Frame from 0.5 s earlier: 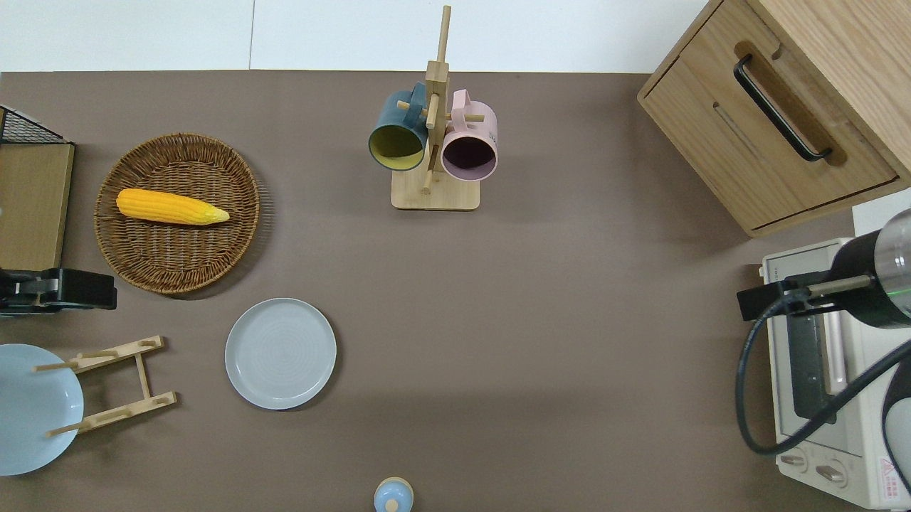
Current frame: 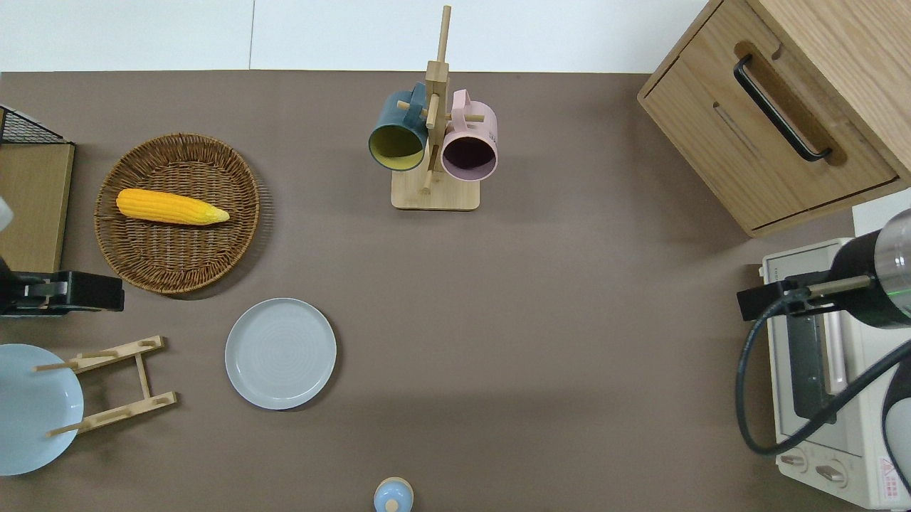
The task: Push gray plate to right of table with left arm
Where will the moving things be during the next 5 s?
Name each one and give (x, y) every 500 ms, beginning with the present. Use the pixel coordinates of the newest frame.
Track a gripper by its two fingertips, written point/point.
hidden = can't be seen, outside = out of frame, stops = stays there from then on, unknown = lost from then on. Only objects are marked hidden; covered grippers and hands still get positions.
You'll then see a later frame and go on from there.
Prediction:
gray plate: (280, 353) (280, 353) (280, 353) (280, 353) (280, 353) (280, 353) (280, 353) (281, 355) (283, 359) (294, 360) (349, 357)
robot's left gripper: (119, 302)/(27, 307) (117, 306)/(25, 312) (120, 313)/(33, 321) (120, 309)/(35, 318) (146, 313)/(69, 322) (194, 339)/(130, 347) (224, 358)/(168, 366) (243, 372)/(195, 380) (239, 374)/(225, 376) (247, 369)/(246, 370) (299, 368)/(298, 368)

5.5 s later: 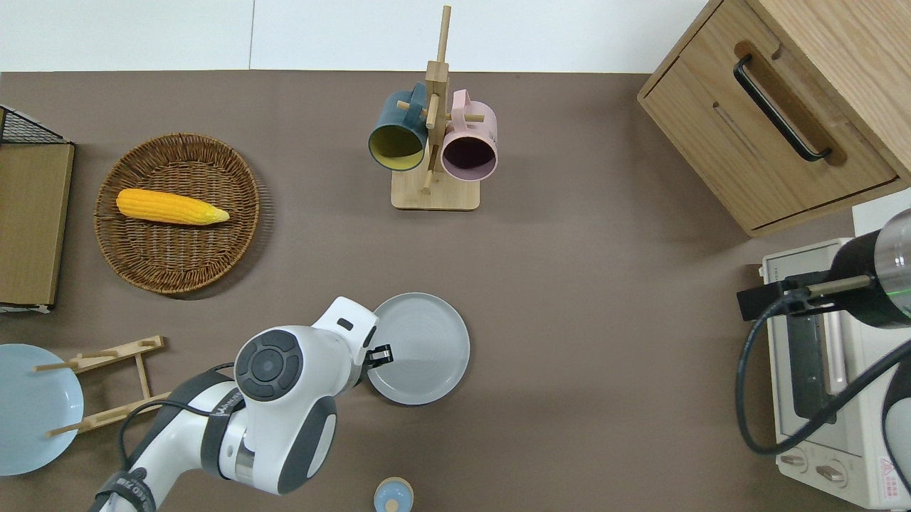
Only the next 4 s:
gray plate: (416, 348) (467, 344) (502, 343) (523, 342) (532, 340) stops
robot's left gripper: (369, 362)/(367, 363) (426, 361)/(425, 361) (457, 361)/(455, 361) (480, 358)/(478, 358) (496, 353)/(472, 361) (485, 346)/(436, 360) (415, 320)/(362, 327) (305, 308)/(245, 313) (213, 297)/(142, 306)

